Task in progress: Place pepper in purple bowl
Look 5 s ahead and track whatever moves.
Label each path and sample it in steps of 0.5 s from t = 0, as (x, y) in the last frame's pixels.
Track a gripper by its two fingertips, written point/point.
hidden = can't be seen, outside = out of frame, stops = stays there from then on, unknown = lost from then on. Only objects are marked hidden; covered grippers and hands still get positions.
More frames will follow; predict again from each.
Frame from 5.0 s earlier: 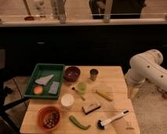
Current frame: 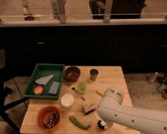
robot's right gripper: (110, 125)/(95, 107) (104, 128)/(90, 109) (101, 128)/(87, 109) (98, 129)/(85, 111) (97, 130)/(83, 111) (94, 131)/(81, 112) (92, 132)/(79, 114) (91, 132)/(78, 115) (91, 132)/(78, 116) outside/(77, 118) outside/(77, 119)

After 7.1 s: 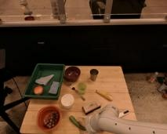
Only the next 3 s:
robot's right gripper: outside/(79, 117) outside/(77, 117) outside/(77, 118) (78, 132)/(76, 124) (77, 129)/(77, 128) (78, 129)/(78, 127) (81, 125)/(81, 124)

